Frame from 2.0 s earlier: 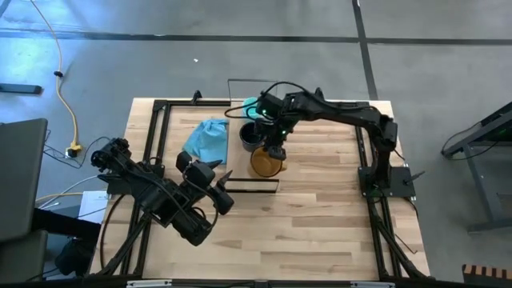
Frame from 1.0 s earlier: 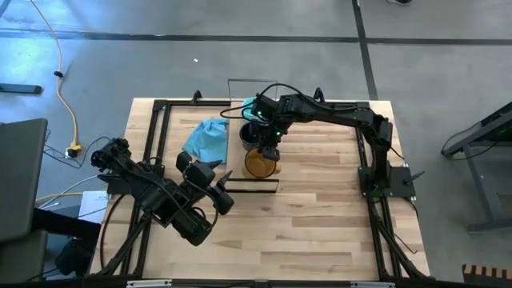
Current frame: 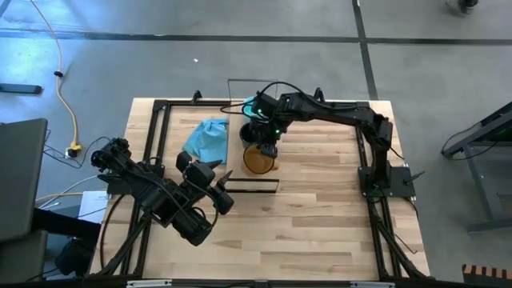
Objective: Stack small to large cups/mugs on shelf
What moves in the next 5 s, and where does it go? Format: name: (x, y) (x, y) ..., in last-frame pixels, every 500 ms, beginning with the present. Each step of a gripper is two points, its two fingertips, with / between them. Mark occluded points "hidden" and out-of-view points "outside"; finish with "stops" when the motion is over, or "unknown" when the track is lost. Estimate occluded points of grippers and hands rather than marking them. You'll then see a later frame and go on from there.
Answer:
mustard yellow mug: (259, 159) (259, 161) (259, 163) (258, 166) (258, 165) (257, 165) (256, 167) stops
robot's right gripper: (258, 147)/(258, 147) (257, 150)/(257, 150) (257, 153)/(257, 153) (256, 155)/(256, 155) (256, 154)/(256, 154) (256, 154)/(256, 154) (254, 155)/(254, 155) stops

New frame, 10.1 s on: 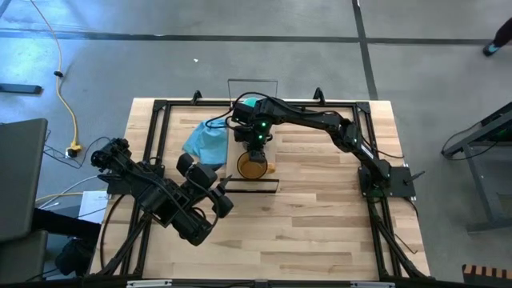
robot's left gripper: (223, 166)/(231, 175) (223, 166)/(231, 175) (223, 166)/(231, 175) (223, 162)/(232, 171) (222, 154)/(232, 164) (220, 148)/(231, 157) (218, 145)/(230, 153) (219, 139)/(230, 147) (220, 129)/(232, 136) (229, 136)/(241, 141) (253, 139)/(260, 138)
robot's right gripper: (250, 157)/(250, 153) (251, 154)/(251, 150) (253, 146)/(253, 141) (275, 115)/(275, 109) (319, 99)/(319, 92) (366, 109)/(364, 101) (393, 128)/(391, 120) (370, 137)/(368, 130) (346, 141)/(344, 135) stops

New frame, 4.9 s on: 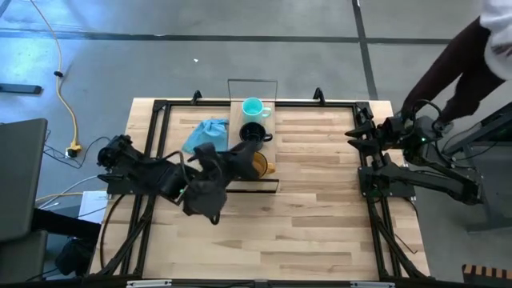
robot's left gripper: (246, 139)/(254, 139) (302, 152)/(301, 158) (306, 184)/(298, 198) (299, 131)/(304, 138) (300, 113)/(303, 125) (301, 115)/(301, 128) (286, 131)/(282, 142) (252, 127)/(249, 140) (222, 131)/(221, 142) (206, 125)/(206, 135) (204, 135)/(205, 145)
robot's right gripper: (348, 140)/(345, 133) (347, 140)/(345, 134) (347, 140)/(344, 134) (347, 142)/(344, 136) (343, 141)/(341, 136) (343, 141)/(341, 136) (339, 144)/(337, 138) (338, 140)/(337, 134) (335, 139)/(334, 133) (328, 137)/(327, 132) (326, 136)/(325, 130)

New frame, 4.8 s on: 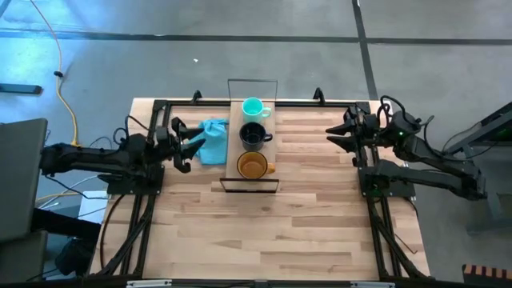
robot's left gripper: (204, 128)/(206, 137) (196, 142)/(197, 152) (191, 150)/(190, 161) (189, 153)/(189, 164) (190, 144)/(192, 155) (192, 142)/(192, 153) (194, 146)/(194, 157) (201, 156)/(201, 166) (204, 160)/(203, 169) (207, 170)/(206, 179) (201, 163)/(200, 174)

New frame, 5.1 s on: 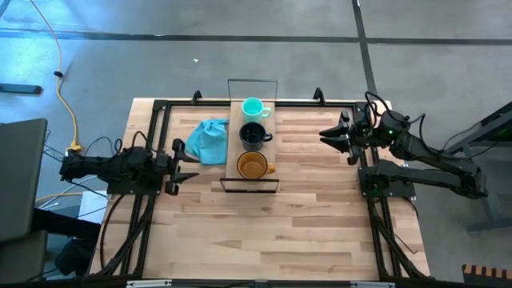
robot's right gripper: (320, 138)/(319, 134) (320, 139)/(319, 134) (320, 139)/(319, 134) (314, 143)/(313, 138) (310, 152)/(309, 147) (326, 147)/(325, 142) (356, 142)/(356, 136) (357, 140)/(357, 136) (354, 149)/(354, 146) (351, 151)/(350, 147) (351, 153)/(351, 149)

